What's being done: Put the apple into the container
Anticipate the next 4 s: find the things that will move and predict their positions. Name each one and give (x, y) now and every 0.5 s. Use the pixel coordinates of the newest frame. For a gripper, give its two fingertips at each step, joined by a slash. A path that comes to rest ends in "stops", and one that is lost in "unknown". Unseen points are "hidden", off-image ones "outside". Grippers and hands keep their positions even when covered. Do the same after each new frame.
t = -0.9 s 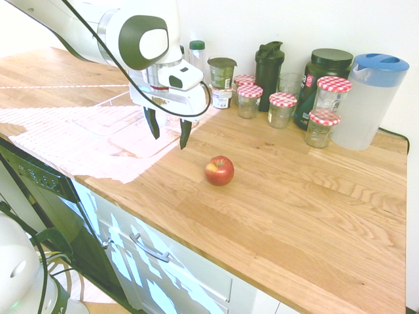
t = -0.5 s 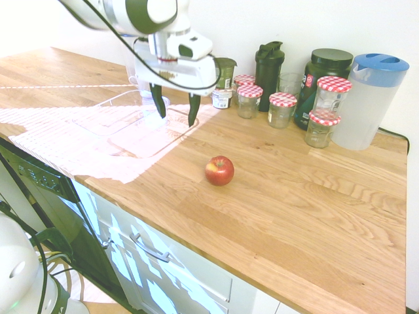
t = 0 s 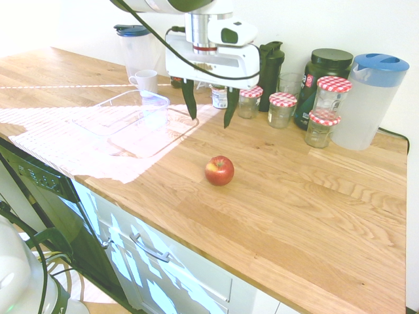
red apple: (219, 171) (219, 171) (219, 171) (219, 169) (210, 146) (153, 76) (130, 97) (131, 110) (131, 115)
gripper: (227, 124)/(197, 116) (237, 161)/(206, 153) (236, 173)/(206, 165) (234, 176)/(204, 168) (232, 147)/(209, 140) (165, 77)/(144, 75) (142, 99)/(123, 97) (143, 112)/(125, 110) (143, 117)/(125, 115)

